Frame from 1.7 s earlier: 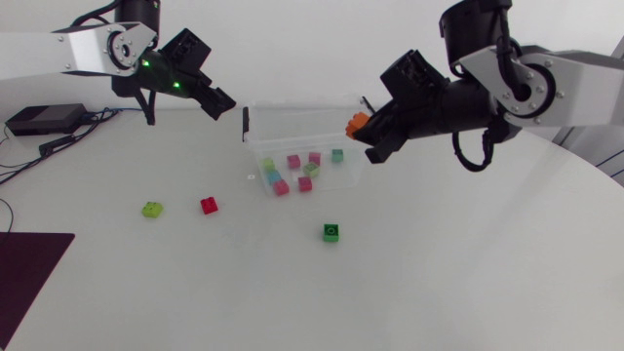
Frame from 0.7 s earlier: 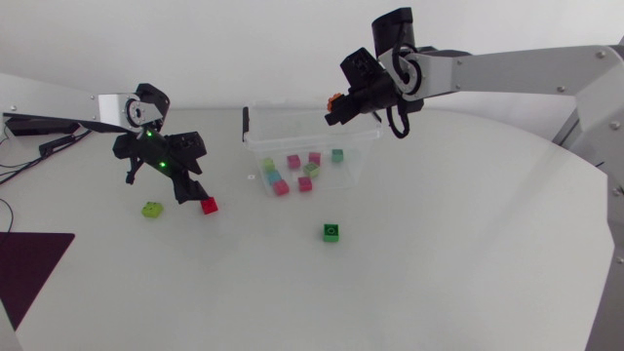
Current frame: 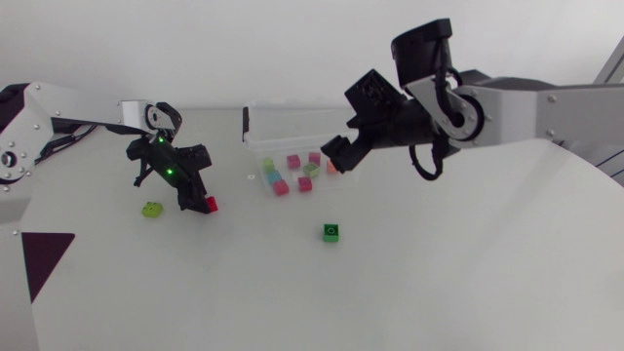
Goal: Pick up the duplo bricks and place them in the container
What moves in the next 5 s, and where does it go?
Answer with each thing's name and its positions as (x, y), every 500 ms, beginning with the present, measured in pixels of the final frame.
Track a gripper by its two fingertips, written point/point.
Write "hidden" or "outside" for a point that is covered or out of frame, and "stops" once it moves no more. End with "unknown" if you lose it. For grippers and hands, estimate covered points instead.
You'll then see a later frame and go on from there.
orange duplo brick: (332, 166) (332, 166) (332, 166) (332, 166) (332, 166) (332, 166) (331, 166) (326, 164) (320, 163) stops
red duplo brick: (210, 205) (220, 174) (231, 143) (245, 114) (270, 109) (274, 168) stops
green duplo brick: (331, 233) (331, 233) (331, 233) (332, 231) (339, 213) (350, 151) (352, 106) (345, 137) (339, 168) (337, 175) (337, 175)
lime duplo brick: (151, 210) (151, 210) (151, 210) (151, 210) (151, 210) (151, 210) (151, 210) (151, 210) (151, 210) (150, 208) (139, 207)
green duplo brick: hidden hidden hidden (342, 156) (342, 156) (342, 156) (341, 156) (333, 156) (326, 157) stops
robot's left gripper: (206, 197)/(210, 216) (209, 194)/(210, 201) (216, 149)/(219, 157) (244, 115)/(249, 124) (265, 100)/(272, 109) (230, 102)/(252, 121) (163, 141)/(190, 158) (143, 176)/(174, 191) (138, 202)/(169, 212) (146, 206)/(159, 210) (148, 206)/(155, 208)
robot's right gripper: (320, 155)/(348, 130) (327, 226)/(345, 194) (327, 249)/(339, 219) (330, 243)/(334, 230) (338, 228)/(343, 216) (350, 159)/(357, 147) (348, 107)/(357, 97) (337, 114)/(355, 100) (343, 120)/(373, 97) (365, 149)/(398, 121) (385, 174)/(419, 146)

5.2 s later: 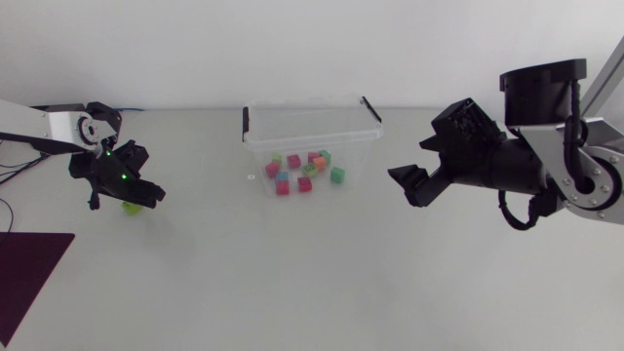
lime duplo brick: (132, 207) (132, 207) (133, 207) (145, 205) (214, 129) (261, 109) (271, 164) (276, 186) stops
robot's left gripper: (139, 204)/(157, 209) (119, 190)/(144, 201) (130, 205)/(144, 213) (143, 206)/(150, 211) (205, 134)/(213, 141) (255, 112)/(264, 118) (259, 103)/(283, 119) (186, 102)/(223, 124) (134, 141)/(175, 160) (118, 159)/(161, 174) (101, 154)/(151, 171)
robot's right gripper: (385, 178)/(419, 150) (383, 182)/(416, 154) (383, 194)/(414, 166) (385, 204)/(415, 174) (407, 206)/(441, 176) (418, 214)/(454, 185) (438, 209)/(478, 182) (459, 199)/(506, 177) (484, 180)/(538, 162) (490, 207)/(546, 191) (500, 221)/(563, 205)

